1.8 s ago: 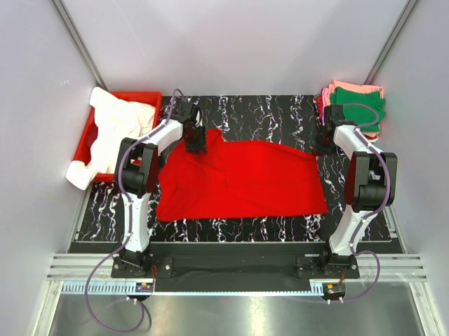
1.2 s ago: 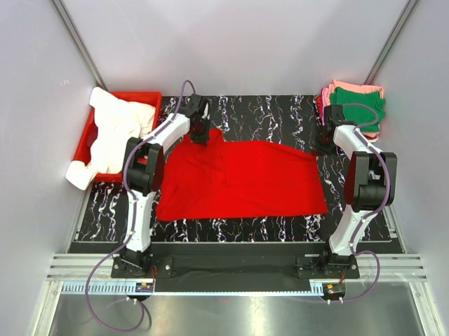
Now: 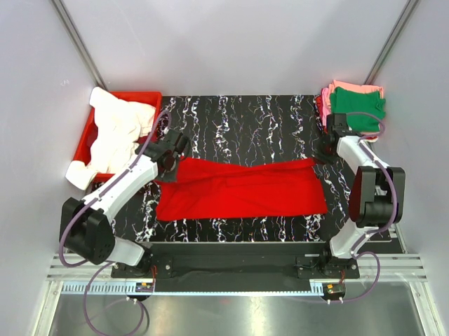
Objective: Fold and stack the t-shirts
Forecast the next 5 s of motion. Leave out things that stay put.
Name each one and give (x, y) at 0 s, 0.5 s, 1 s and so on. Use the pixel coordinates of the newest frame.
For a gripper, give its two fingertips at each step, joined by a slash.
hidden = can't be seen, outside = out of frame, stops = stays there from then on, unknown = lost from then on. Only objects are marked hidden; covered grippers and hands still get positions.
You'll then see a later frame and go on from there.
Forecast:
left gripper: (164, 180)/(170, 181) (178, 155)/(184, 155) (183, 146)/(189, 146) (167, 172)/(173, 173) (178, 188)/(184, 188) (176, 196)/(188, 198) (167, 187)/(183, 188) (161, 173)/(177, 172) (162, 169)/(174, 169) (161, 167)/(172, 167) (160, 166)/(170, 166)
right gripper: (314, 158)/(317, 161) (318, 137)/(322, 141) (319, 138)/(322, 142) (318, 158)/(321, 161) (321, 163)/(325, 168) (321, 165)/(331, 176) (281, 168)/(297, 177) (212, 173)/(231, 174) (182, 178)/(200, 174) (179, 188)/(198, 183) (179, 193)/(198, 187)

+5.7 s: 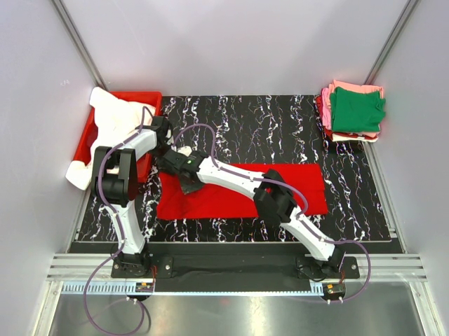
red t-shirt: (242, 190) (242, 191) (241, 191) (242, 192) (247, 194) (252, 197) (252, 199) (249, 197) (247, 181) (250, 167) (250, 169)
left gripper: (160, 166)/(170, 166) (161, 168)/(174, 168) (165, 175)/(181, 174) (177, 179)/(197, 179) (194, 163)/(215, 163) (212, 148)/(232, 148) (197, 148)/(220, 148) (176, 178)/(194, 176) (169, 194)/(184, 191) (175, 197)/(190, 194) (192, 208)/(207, 204)
right gripper: (184, 193)/(201, 188) (193, 203)/(213, 197) (220, 205)/(248, 200) (245, 181)/(273, 183) (233, 192)/(261, 195) (221, 203)/(249, 206) (238, 187)/(267, 191) (248, 171)/(274, 173) (243, 141)/(264, 145) (252, 122)/(272, 130) (264, 130)/(286, 137)

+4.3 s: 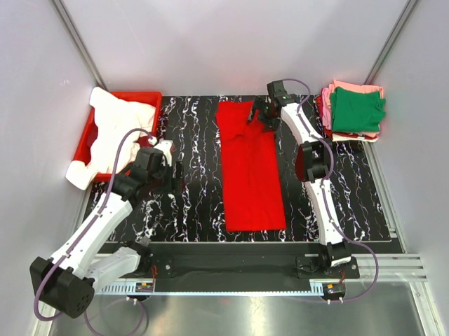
red t-shirt: (250, 167) (250, 169) (250, 169) (250, 169) (250, 167) (249, 161) (248, 155) (247, 150) stops
left gripper: (169, 194)/(184, 191) (188, 204)/(203, 199) (200, 214)/(214, 211) (212, 223)/(224, 221) (219, 225)/(229, 222) (215, 206)/(224, 204) (212, 187)/(218, 185) (212, 167)/(218, 165) (216, 153)/(222, 151) (210, 163)/(220, 159) (205, 173)/(219, 167)
right gripper: (249, 122)/(267, 130) (259, 122)/(281, 129) (269, 158)/(288, 165) (277, 200)/(292, 207) (282, 222)/(292, 228) (280, 202)/(288, 207) (278, 182)/(285, 187) (276, 163)/(281, 167) (274, 151)/(278, 155) (279, 162)/(284, 172) (283, 174)/(291, 188)

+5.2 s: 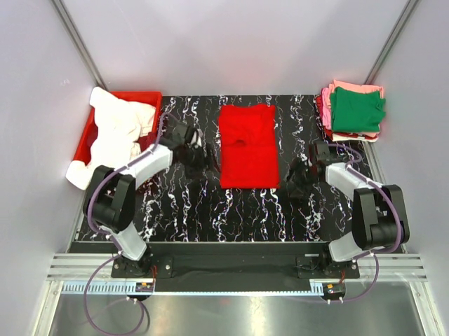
red t-shirt: (248, 148) (248, 148) (248, 148) (246, 163) (245, 178) (247, 185) (249, 185) (249, 179) (245, 168) (242, 162) (237, 165)
left gripper: (202, 178)/(219, 171) (212, 185)/(225, 181) (217, 188)/(228, 184) (219, 204)/(227, 200) (222, 220)/(226, 217) (220, 214)/(224, 212) (218, 194)/(222, 192) (214, 175)/(218, 173) (204, 165)/(214, 158) (191, 167)/(207, 159) (182, 174)/(199, 169)
right gripper: (286, 180)/(294, 196) (281, 183)/(292, 194) (277, 183)/(289, 190) (280, 195)/(288, 200) (283, 206)/(288, 210) (286, 200)/(290, 203) (286, 179)/(289, 182) (276, 154)/(280, 157) (265, 140)/(276, 149) (262, 153)/(278, 164) (259, 169)/(276, 178)

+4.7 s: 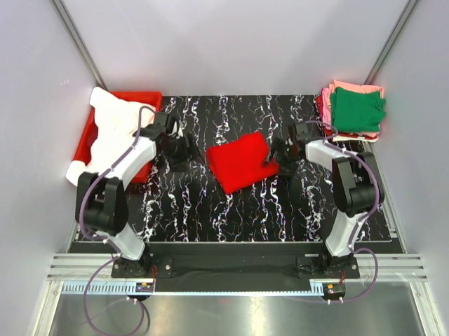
red t-shirt: (242, 162) (233, 166) (231, 167) (234, 165) (254, 155) (290, 141) (321, 123) (335, 110) (343, 105) (351, 107) (356, 105)
left gripper: (186, 170)/(203, 163) (179, 177)/(196, 174) (171, 183)/(187, 180) (169, 187)/(183, 184) (167, 190)/(180, 186) (167, 191)/(179, 186) (167, 191)/(179, 186) (168, 191)/(180, 186) (168, 191)/(180, 186) stops
right gripper: (264, 165)/(280, 174) (256, 173)/(273, 181) (261, 164)/(277, 174) (256, 151)/(267, 158) (270, 136)/(276, 140) (301, 120)/(306, 123) (325, 102)/(330, 104) (339, 89)/(344, 92) (350, 84)/(355, 86) (370, 93)/(374, 95) (364, 105)/(370, 107)

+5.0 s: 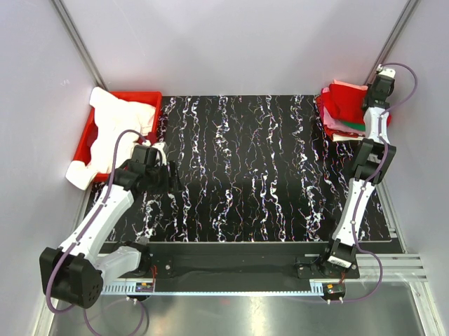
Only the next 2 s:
left gripper: (170, 192)/(182, 189) (170, 192)/(182, 188) (168, 192)/(179, 186) (166, 192)/(176, 183) (161, 193)/(172, 180)
right gripper: (363, 106)/(369, 108) (371, 87)/(385, 93) (333, 111)/(347, 120) (260, 172)/(264, 185) (240, 189)/(241, 205)

